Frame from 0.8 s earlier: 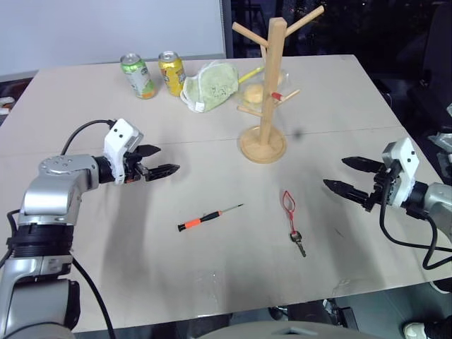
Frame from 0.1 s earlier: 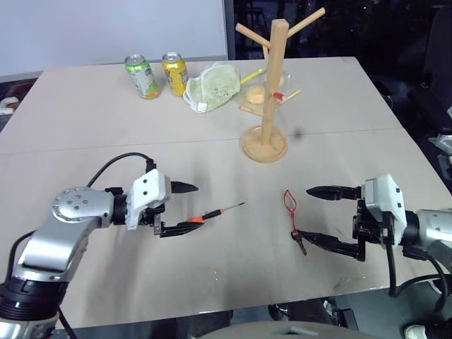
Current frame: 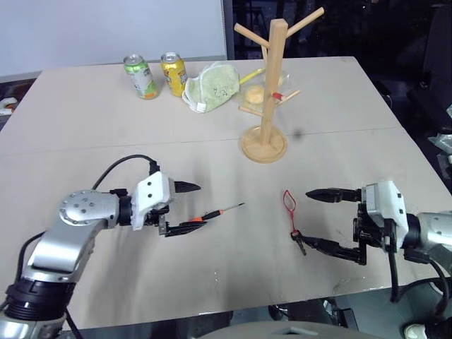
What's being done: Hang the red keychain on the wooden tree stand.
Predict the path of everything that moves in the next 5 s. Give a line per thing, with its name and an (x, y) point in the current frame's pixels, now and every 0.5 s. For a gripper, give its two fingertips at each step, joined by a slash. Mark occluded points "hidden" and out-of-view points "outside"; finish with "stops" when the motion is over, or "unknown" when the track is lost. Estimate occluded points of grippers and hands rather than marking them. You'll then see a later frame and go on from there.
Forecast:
orange and black screwdriver: (210, 216) (213, 217) (212, 215) (124, 171) (90, 157) (90, 158) (89, 158) (86, 160) (82, 162) (75, 166) hidden
red keychain with key: (294, 222) (294, 222) (294, 222) (294, 222) (294, 222) (294, 222) (294, 222) (292, 220) (288, 218) (284, 214) (303, 147)
left gripper: (201, 188)/(208, 222) (203, 210)/(205, 223) (203, 216)/(202, 221) (121, 178)/(123, 181) (78, 168)/(97, 167) (112, 142)/(138, 155) (185, 152)/(194, 186) (217, 171)/(217, 212) (220, 169)/(220, 210) (223, 170)/(223, 211) (225, 148)/(232, 188)
right gripper: (305, 194)/(295, 236) (302, 196)/(295, 240) (298, 189)/(292, 236) (283, 171)/(279, 220) (279, 167)/(275, 215) (294, 176)/(281, 211) (310, 197)/(287, 213) (307, 208)/(283, 217) (295, 210)/(274, 218) (287, 209)/(283, 211) (306, 143)/(301, 147)

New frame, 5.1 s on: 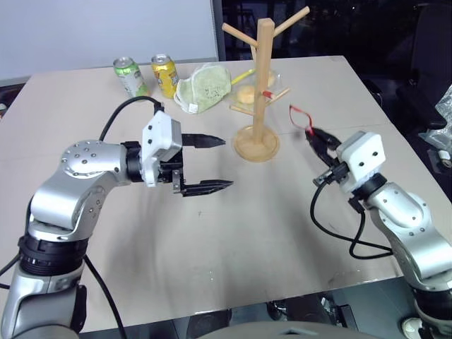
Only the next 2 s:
red keychain with key: (308, 131) (293, 118) (282, 109) (278, 115) (259, 117)
left gripper: (226, 143)/(234, 182) (224, 129)/(236, 168) (222, 119)/(237, 157) (221, 119)/(237, 157) (215, 124)/(230, 160)
right gripper: (311, 127)/(306, 131) (297, 114)/(292, 118) (290, 99)/(285, 104) (283, 109)/(278, 113) (296, 113)/(270, 141)

